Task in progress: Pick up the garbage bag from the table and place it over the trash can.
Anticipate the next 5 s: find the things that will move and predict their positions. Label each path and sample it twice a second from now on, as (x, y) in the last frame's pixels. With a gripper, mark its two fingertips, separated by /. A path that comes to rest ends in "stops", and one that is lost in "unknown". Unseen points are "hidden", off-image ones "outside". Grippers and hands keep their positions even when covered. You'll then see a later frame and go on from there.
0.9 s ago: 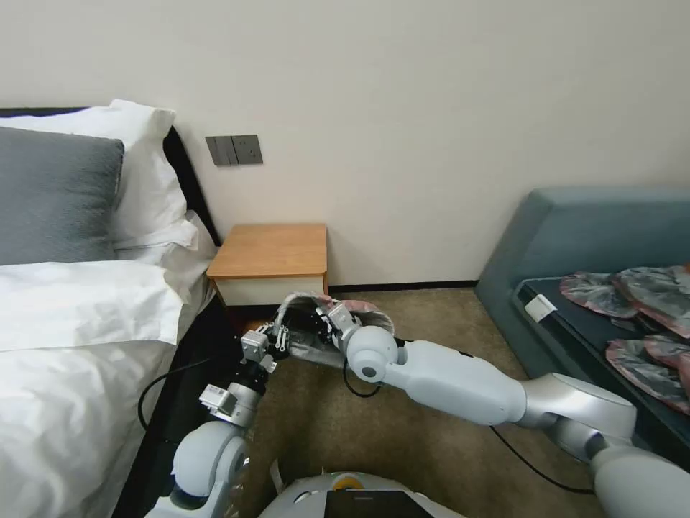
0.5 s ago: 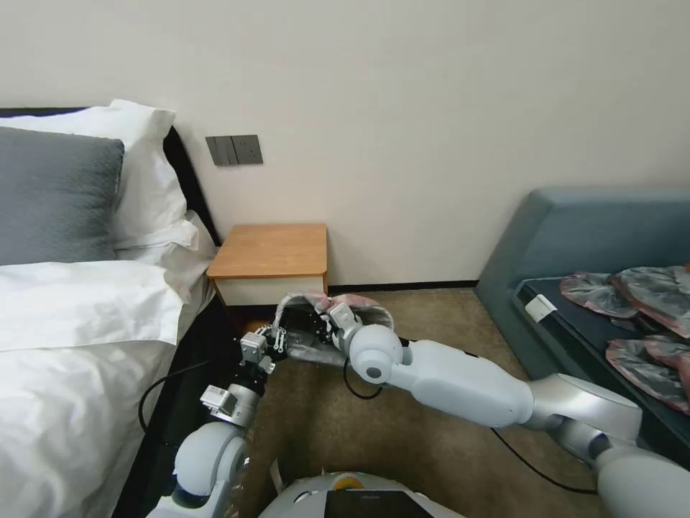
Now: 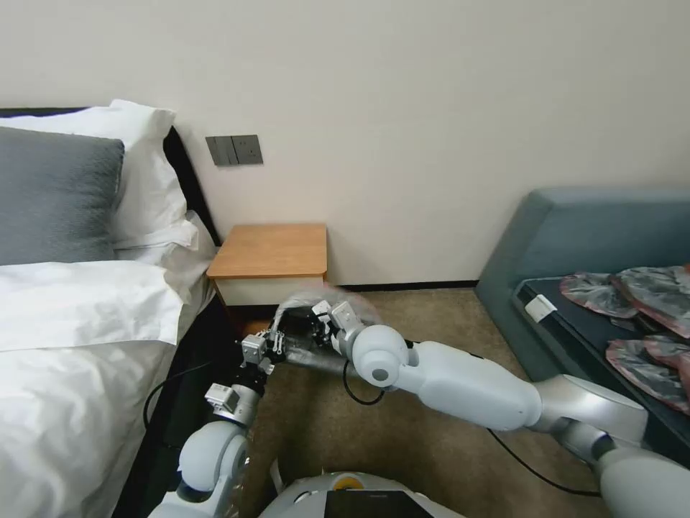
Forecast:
translucent garbage bag: (328, 328) (325, 332) (322, 337) (315, 352) (320, 365) (333, 373) (335, 370) stops
light green trash can: (327, 335) (324, 338) (322, 342) (315, 355) (320, 369) (333, 377) stops
robot's left gripper: (285, 313)/(287, 313) (283, 316)/(284, 316) (281, 325)/(283, 325) (271, 348)/(273, 347) (281, 363)/(282, 363) (294, 373)/(296, 372) (290, 372)/(299, 370) (281, 368)/(308, 362) (253, 349)/(289, 346) (252, 330)/(291, 334) (221, 341)/(267, 342)
robot's right gripper: (312, 323)/(312, 323) (309, 328)/(309, 328) (324, 315)/(319, 318) (389, 295)/(366, 303) (432, 309)/(391, 317) (442, 312)/(399, 317) (438, 312)/(395, 316) (438, 314)/(396, 317) (449, 320)/(406, 323) (470, 350)/(426, 350) (481, 363)/(434, 363)

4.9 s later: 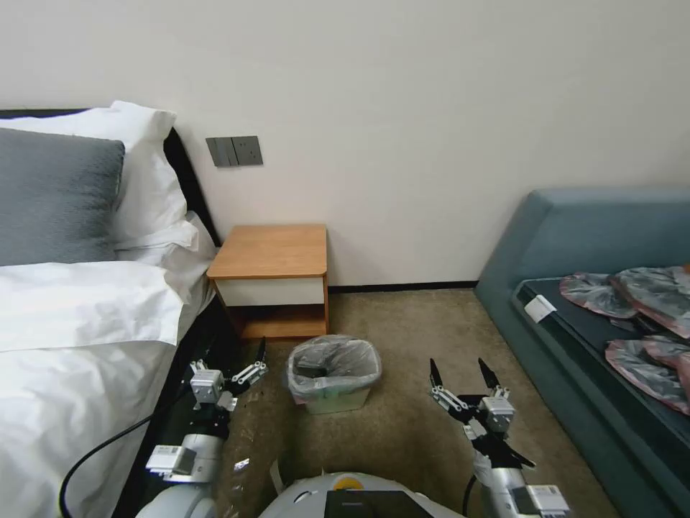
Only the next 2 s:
robot's left gripper: (218, 337)/(264, 338) (223, 358)/(268, 359) (212, 361)/(258, 359) stops

